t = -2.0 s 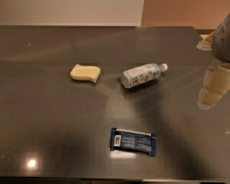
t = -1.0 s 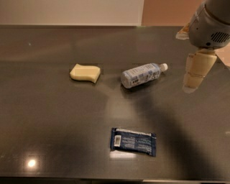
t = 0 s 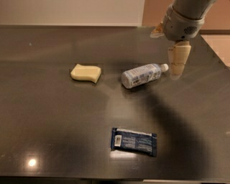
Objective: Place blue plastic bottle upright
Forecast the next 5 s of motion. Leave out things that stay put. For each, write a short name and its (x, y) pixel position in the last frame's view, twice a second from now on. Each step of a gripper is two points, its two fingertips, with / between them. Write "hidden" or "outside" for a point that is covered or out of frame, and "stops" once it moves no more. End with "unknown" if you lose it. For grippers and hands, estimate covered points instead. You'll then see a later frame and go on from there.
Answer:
clear plastic bottle with blue and white label: (143, 75) (143, 75) (143, 75) (143, 75) (143, 75) (143, 75) (143, 75) (143, 73) (144, 70) (143, 66) (143, 62)
robot gripper: (152, 36)/(174, 78) (143, 41)/(169, 79) (139, 46)/(166, 79) (138, 50)/(166, 80) (137, 54)/(165, 82) (138, 58)/(161, 83) (143, 67)/(155, 81) (143, 65)/(154, 78) (143, 62)/(156, 74) (140, 57)/(157, 69) (137, 52)/(157, 64)

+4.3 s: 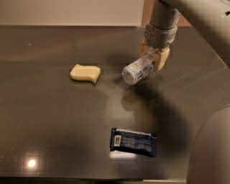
clear plastic bottle with blue and white label: (143, 67) (143, 63) (143, 60) (141, 58) (134, 56) (135, 56) (133, 54) (129, 53) (126, 52) (122, 49) (120, 47)
robot gripper: (141, 58)/(157, 71) (138, 54)/(157, 66) (135, 51)/(156, 62) (130, 50)/(153, 59) (122, 49)/(146, 56) (123, 48)/(146, 55) (121, 48)/(143, 54) (118, 48)/(137, 51) (114, 47)/(132, 47) (111, 46)/(127, 43) (108, 44)/(122, 40)

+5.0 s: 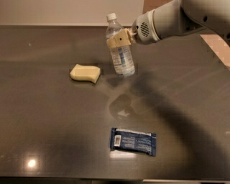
clear plastic bottle with blue and white label: (120, 47) (120, 47) (121, 47) (123, 49) (124, 50) (128, 53) (130, 56) (131, 59) (131, 60) (131, 62) (132, 63)
robot gripper: (108, 44)/(122, 40) (108, 44)/(122, 39) (109, 45)/(122, 40) (112, 48)/(123, 41) (115, 50)/(125, 42) (120, 53)/(128, 44) (123, 56)/(131, 47) (125, 59)/(132, 50) (125, 61)/(133, 51) (126, 63)/(133, 53) (126, 65)/(133, 55)

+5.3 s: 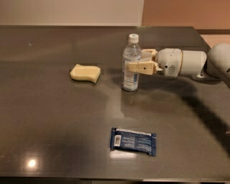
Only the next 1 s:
robot gripper: (126, 67)/(133, 56) (126, 71)/(133, 55) (129, 81)/(134, 50)

